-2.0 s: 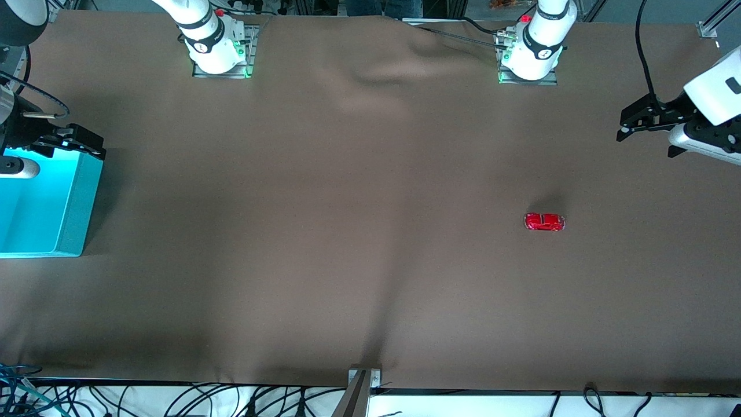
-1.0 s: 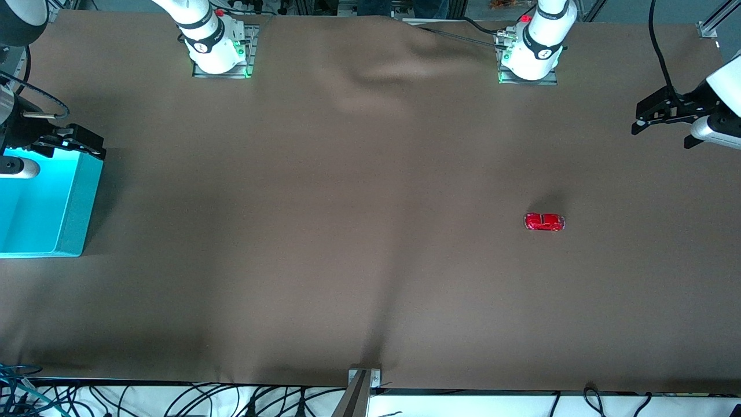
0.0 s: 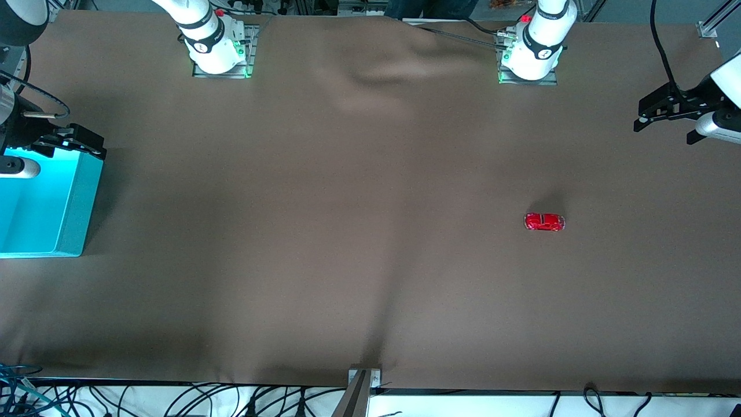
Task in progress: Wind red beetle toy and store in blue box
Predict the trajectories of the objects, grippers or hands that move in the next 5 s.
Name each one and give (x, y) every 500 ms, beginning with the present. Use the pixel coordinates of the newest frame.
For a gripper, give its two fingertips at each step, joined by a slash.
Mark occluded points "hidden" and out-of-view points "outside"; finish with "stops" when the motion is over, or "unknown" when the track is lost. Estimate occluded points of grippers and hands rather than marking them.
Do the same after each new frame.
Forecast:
robot's left gripper: (625, 141)/(671, 157) (611, 152)/(651, 171) (589, 170)/(625, 192) (569, 186)/(596, 211) (557, 191)/(572, 220) (549, 201)/(558, 230) (544, 206)/(551, 234) (544, 215)/(547, 233) (538, 217)/(539, 231) (535, 216)/(536, 229) (554, 217)/(556, 231)

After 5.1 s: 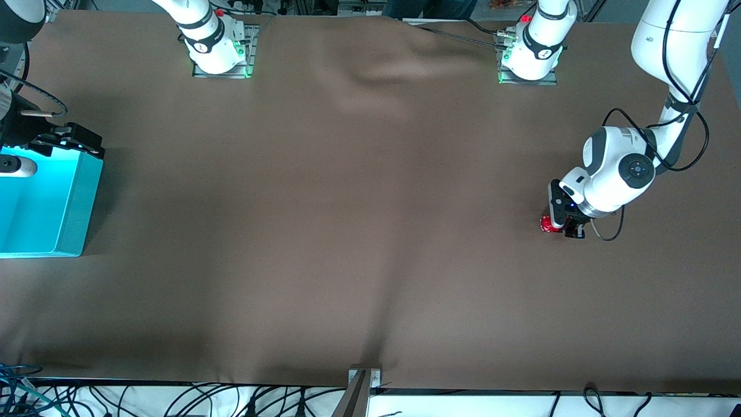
red beetle toy car: (559, 225) (585, 225) (602, 226) (613, 227) (615, 227) (615, 227) (523, 201) (367, 143) (246, 93) (192, 84) (182, 82)
robot's left gripper: (560, 217)/(561, 231) (586, 219)/(587, 232) (603, 219)/(605, 233) (615, 221)/(616, 234) (617, 221)/(619, 234) (618, 219)/(619, 236) (628, 210)/(628, 239) (630, 209)/(630, 239) stops

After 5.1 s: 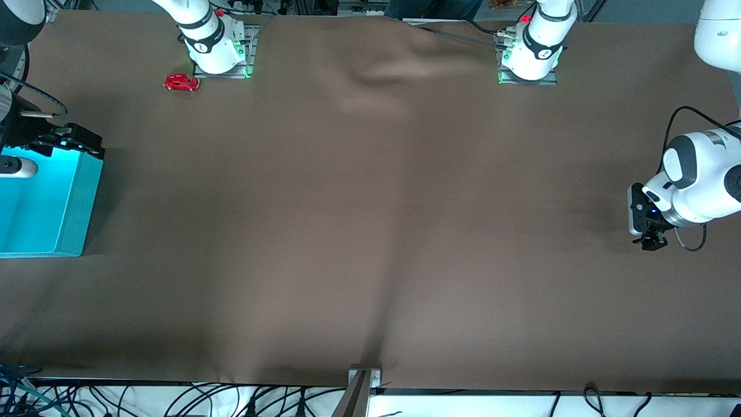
robot's left gripper: (634, 211)/(636, 241) (648, 216)/(657, 248) (633, 202)/(657, 232) (618, 194)/(650, 216) (596, 174)/(634, 188) (564, 149)/(606, 156) (557, 136)/(597, 142) (547, 133)/(586, 140) (549, 135)/(589, 141) (561, 145)/(601, 150) (564, 146)/(606, 152)
robot's right gripper: (53, 152)/(100, 154) (71, 122)/(115, 125) (93, 105)/(133, 108) (125, 88)/(157, 91) (132, 84)/(158, 92) (141, 79)/(161, 96) (155, 75)/(169, 96) (161, 72)/(176, 92) (163, 73)/(176, 91) (163, 70)/(175, 89) (163, 64)/(173, 83)

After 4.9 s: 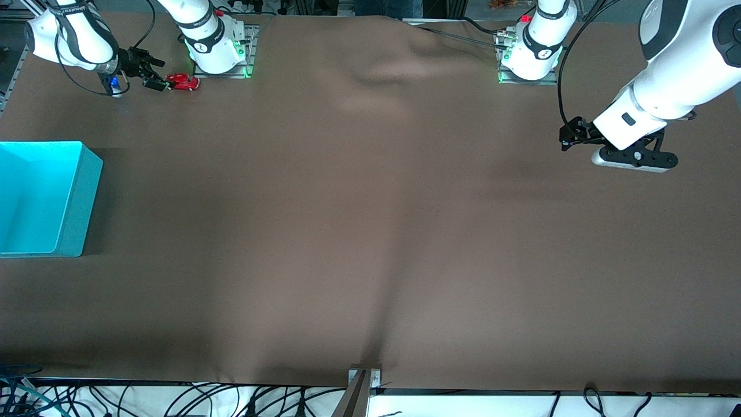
red beetle toy car: (182, 82) (183, 80) (179, 80) (152, 87) (104, 96) (56, 106) (20, 118) (4, 142) (0, 164) (15, 175) (44, 197)
robot's right gripper: (163, 65)/(173, 84) (173, 71)/(180, 84) (171, 77)/(176, 85) (146, 88)/(152, 95) (92, 100)/(103, 105) (43, 111)/(58, 113) (8, 121)/(26, 121) outside/(10, 146) outside/(8, 169) (7, 180)/(26, 178) (10, 179)/(35, 176)

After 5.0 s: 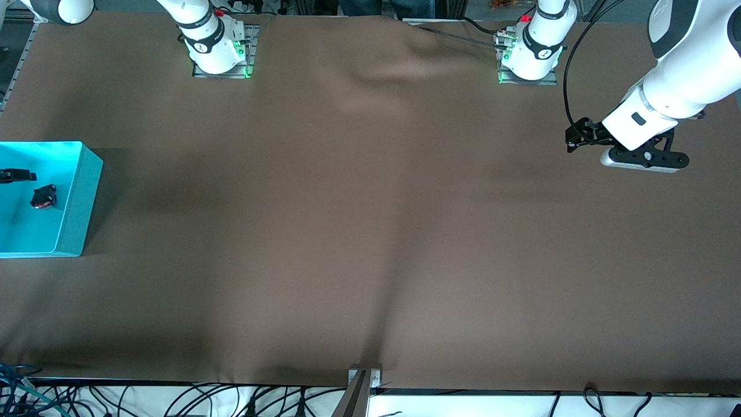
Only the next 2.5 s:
robot's right gripper: (10, 179)/(35, 176) (4, 182)/(38, 177) outside/(4, 163) outside outside/(11, 128) outside/(44, 120)

